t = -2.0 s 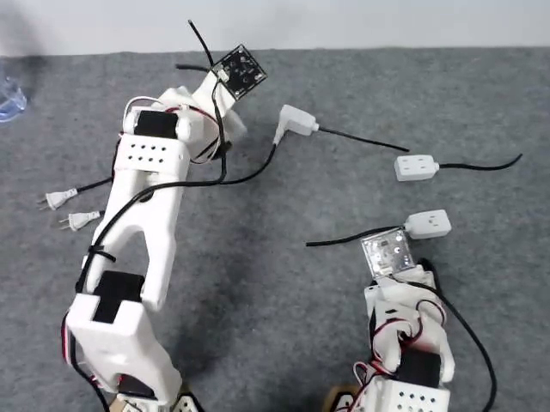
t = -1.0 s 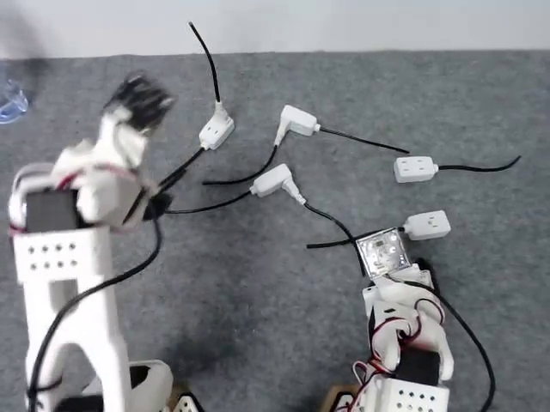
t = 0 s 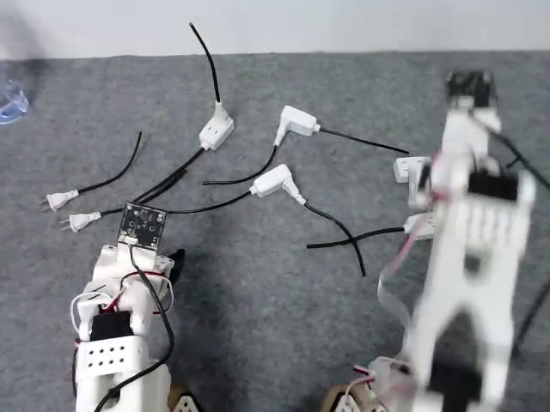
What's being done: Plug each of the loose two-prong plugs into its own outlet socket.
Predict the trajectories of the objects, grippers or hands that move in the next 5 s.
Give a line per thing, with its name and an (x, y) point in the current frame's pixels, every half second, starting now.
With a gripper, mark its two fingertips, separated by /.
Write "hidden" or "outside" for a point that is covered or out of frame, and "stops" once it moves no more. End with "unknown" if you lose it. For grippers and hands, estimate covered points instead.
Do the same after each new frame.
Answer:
white outlet socket with black cord: (432, 167) (432, 167) (432, 167) (432, 172) (432, 173) (436, 162) (440, 147) (388, 197) (341, 240) (307, 263) (301, 270)
right gripper: (432, 163)/(460, 165) (408, 151)/(433, 154) (410, 167)/(433, 158) (402, 181)/(424, 154) (405, 181)/(420, 157) (401, 170)/(418, 147) (395, 155)/(415, 134) (341, 208)/(360, 185) (297, 257)/(311, 232) (267, 288)/(276, 260) (278, 289)/(277, 261)

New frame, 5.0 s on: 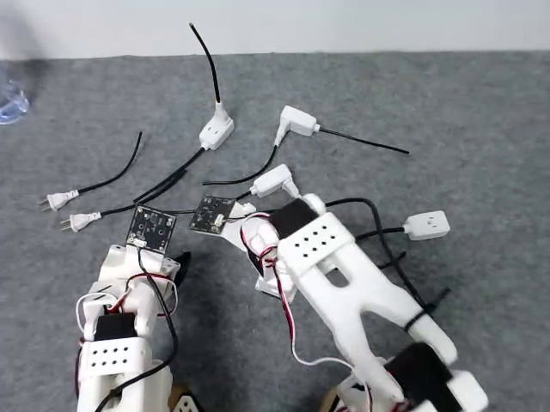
white two-prong plug with black cord: (109, 209) (109, 209) (109, 209) (109, 209) (109, 209) (109, 209) (109, 209) (109, 209) (108, 206) (120, 205) (150, 204)
left gripper: (169, 246)/(190, 251) (169, 246)/(190, 251) (169, 246)/(190, 251) (152, 240)/(172, 245) (84, 210)/(104, 217) (62, 177)/(81, 206) (77, 206)/(92, 244) (77, 209)/(90, 241) (78, 212)/(87, 232) (90, 209)/(96, 224) (120, 204)/(126, 220)
right gripper: (278, 289)/(277, 261) (286, 289)/(283, 261) (290, 292)/(285, 259) (303, 281)/(320, 256) (304, 288)/(321, 263) stops

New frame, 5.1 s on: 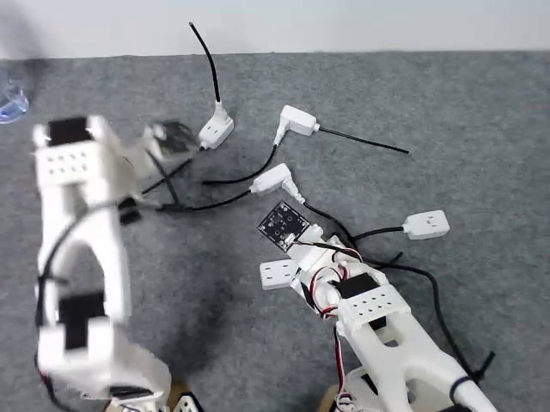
white two-prong plug with black cord: (156, 203) (204, 243) (223, 258) (250, 265) (251, 244) (261, 205) (311, 224) (334, 236) (335, 239) (322, 236) (316, 236)
left gripper: (126, 203)/(132, 220) (160, 240)/(163, 261) (177, 258)/(183, 277) (206, 268)/(213, 283) (213, 257)/(224, 269) (230, 235)/(244, 242) (271, 253)/(283, 263) (291, 264)/(302, 276) (294, 269)/(304, 281) (297, 274)/(308, 287) (292, 274)/(302, 288)
right gripper: (304, 288)/(321, 263) (311, 279)/(329, 257) (321, 267)/(339, 251) (319, 269)/(337, 253) (324, 252)/(344, 241) (328, 219)/(353, 226) (321, 235)/(345, 230) (318, 242)/(343, 232) stops

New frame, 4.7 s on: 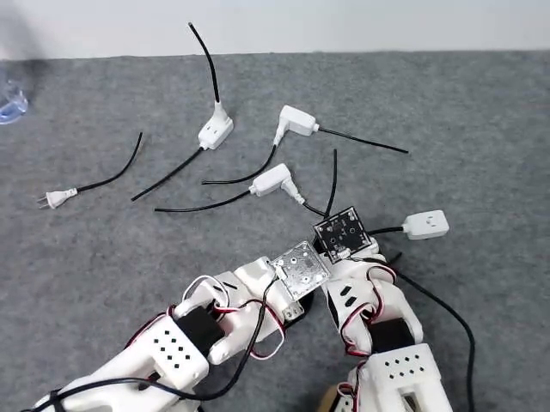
white two-prong plug with black cord: (314, 233) (318, 237) (309, 247) (277, 259) (245, 270) (220, 279) (224, 280) (221, 276) (202, 262) (197, 253) (198, 256)
left gripper: (299, 276)/(309, 289) (288, 273)/(297, 287) (271, 272)/(280, 286) (240, 281)/(249, 295) (210, 290)/(218, 304) (187, 297)/(194, 312) (191, 298)/(198, 313) (187, 293)/(194, 308) (166, 274)/(174, 289) (161, 267)/(170, 283) (159, 265)/(170, 284)
right gripper: (318, 240)/(342, 231) (318, 240)/(342, 231) (337, 229)/(359, 221) (333, 235)/(360, 218) (330, 241)/(361, 215) (327, 245)/(362, 213) stops

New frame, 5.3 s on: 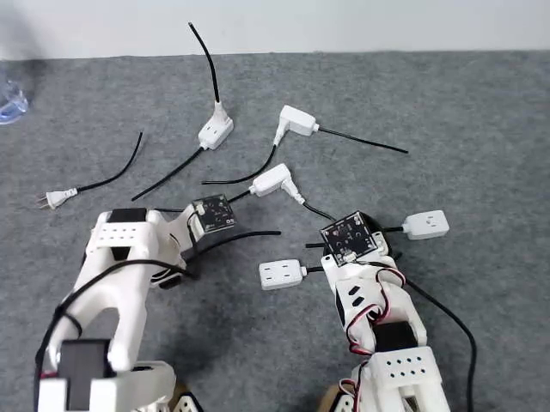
white two-prong plug with black cord: (198, 256) (198, 256) (198, 258) (211, 242) (252, 183) (296, 177) (351, 211) (303, 186) (280, 184) (250, 165) (271, 178)
left gripper: (158, 263)/(171, 287) (158, 264)/(170, 287) (158, 268)/(166, 286) (172, 254)/(179, 269) (210, 213)/(223, 226) (247, 214)/(264, 227) (290, 232)/(306, 255) (252, 213)/(270, 231) (238, 212)/(257, 226) (220, 199)/(241, 207) (236, 211)/(259, 219)
right gripper: (327, 245)/(362, 213) (327, 245)/(362, 213) (327, 245)/(362, 213) (327, 245)/(362, 213) (328, 247)/(360, 218) (329, 256)/(350, 239) (337, 255)/(356, 242) (382, 224)/(400, 221) (368, 200)/(394, 204) (323, 182)/(369, 194) (300, 174)/(346, 186)

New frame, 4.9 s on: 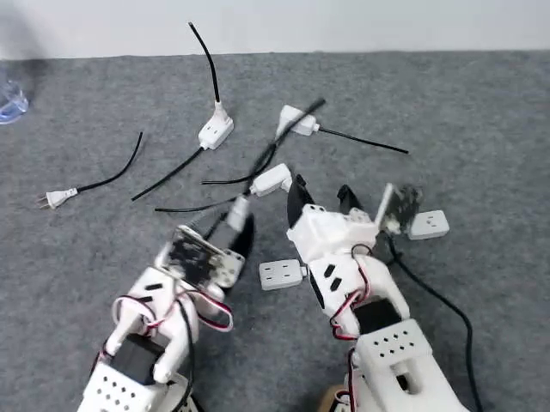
white two-prong plug with black cord: (262, 172) (305, 204) (322, 230) (308, 267) (291, 260) (302, 266) (302, 263) (290, 246) (329, 220) (310, 225) (273, 238)
left gripper: (229, 207)/(252, 214) (267, 228)/(288, 240) (286, 239)/(302, 253) (275, 261)/(289, 280) (259, 257)/(273, 275) (272, 262)/(285, 280) (270, 260)/(285, 278) (259, 248)/(275, 265) (285, 241)/(298, 258) (266, 249)/(278, 265) (233, 261)/(245, 276)
right gripper: (298, 175)/(345, 185) (309, 171)/(350, 189) (302, 173)/(345, 187) (328, 170)/(374, 184) (335, 177)/(381, 190) (334, 182)/(382, 194) (332, 188)/(383, 195) (332, 192)/(383, 198) stops

